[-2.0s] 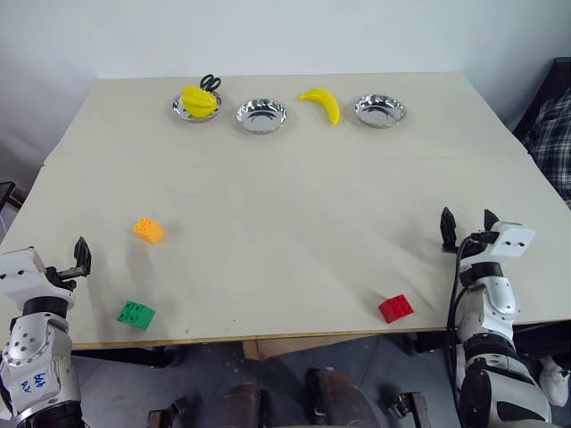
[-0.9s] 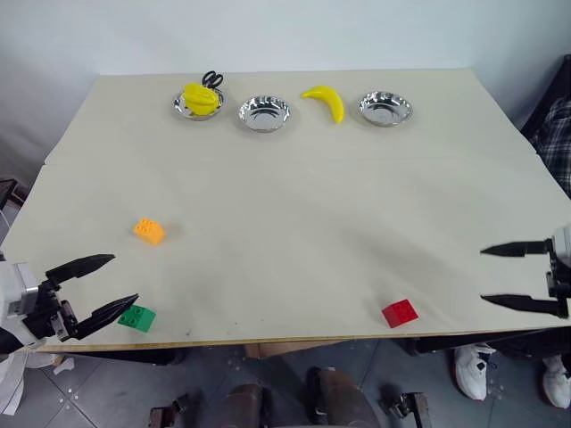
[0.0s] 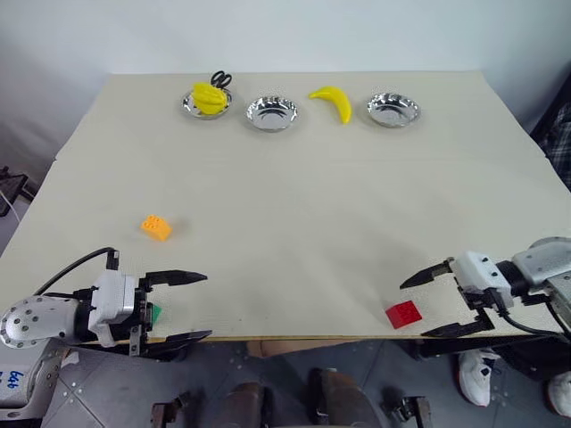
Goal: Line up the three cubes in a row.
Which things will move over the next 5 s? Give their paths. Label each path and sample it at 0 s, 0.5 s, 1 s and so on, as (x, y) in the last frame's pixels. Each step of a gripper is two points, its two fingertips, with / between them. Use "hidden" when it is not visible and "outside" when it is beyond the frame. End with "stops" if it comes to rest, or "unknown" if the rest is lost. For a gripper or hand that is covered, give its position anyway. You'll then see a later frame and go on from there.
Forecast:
red toy brick: (403, 315) (404, 315) (393, 274) (381, 239) (379, 238) (377, 236) (378, 237) (380, 238) (383, 238) stops
green toy brick: (144, 312) (145, 309) (143, 311) (144, 312) (141, 313) (139, 314) (141, 312) (143, 310) (173, 294) (242, 259) (311, 223)
left gripper: (208, 277)/(212, 332) (209, 269)/(215, 324) (215, 257)/(223, 309) (204, 247)/(217, 296) (155, 241)/(181, 281) (78, 252)/(118, 277) (63, 315)/(103, 332) (118, 302)/(153, 321) (163, 288)/(190, 299) (236, 252)/(253, 268) (310, 217)/(315, 236)
right gripper: (400, 287)/(420, 334) (393, 303)/(402, 326) (385, 263)/(390, 283) (376, 223)/(376, 246) (375, 208)/(376, 241) (379, 211)/(382, 251) (404, 225)/(405, 267) (394, 231)/(397, 276) (395, 245)/(400, 292) (417, 248)/(418, 294) (438, 251)/(435, 295)

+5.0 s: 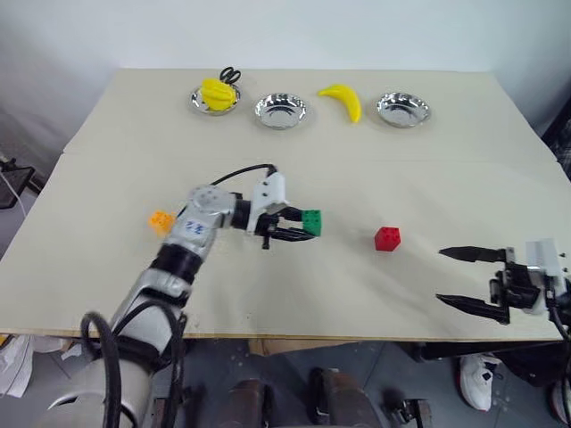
green toy brick: (311, 223) (319, 231) (323, 238) (325, 238) (327, 237) (319, 235) stops
orange toy brick: (163, 223) (167, 220) (170, 218) (171, 217) (173, 217) (163, 220) (166, 220) (167, 220) (160, 223) (150, 222) (230, 228)
left gripper: (310, 217)/(315, 236) (318, 220)/(323, 245) (322, 222)/(327, 255) (325, 220)/(332, 252) (327, 218)/(335, 249) (289, 202)/(289, 240) (130, 236)/(161, 267) (65, 287)/(110, 295) (121, 215)/(153, 228) (143, 218)/(161, 225) (228, 218)/(235, 236)
right gripper: (438, 251)/(435, 295) (438, 263)/(433, 311) (429, 270)/(422, 321) (419, 267)/(414, 319) (410, 266)/(406, 317) (403, 262)/(401, 312) (389, 233)/(389, 280) (385, 225)/(385, 272) (389, 232)/(383, 278) (387, 235)/(378, 281) (417, 244)/(407, 290)

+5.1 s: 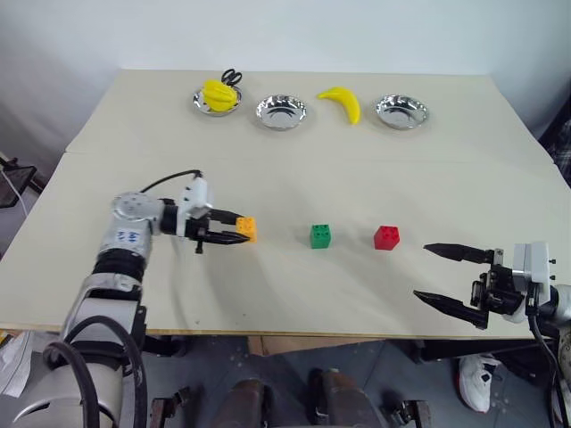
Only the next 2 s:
orange toy brick: (246, 229) (266, 235) (266, 232) stops
left gripper: (245, 218)/(250, 238) (266, 225)/(269, 243) (265, 219)/(268, 242) (250, 218)/(254, 244) (235, 221)/(238, 248)
right gripper: (423, 246)/(413, 292) (434, 265)/(418, 312) (433, 258)/(416, 306) (422, 253)/(408, 300) (417, 251)/(404, 299)

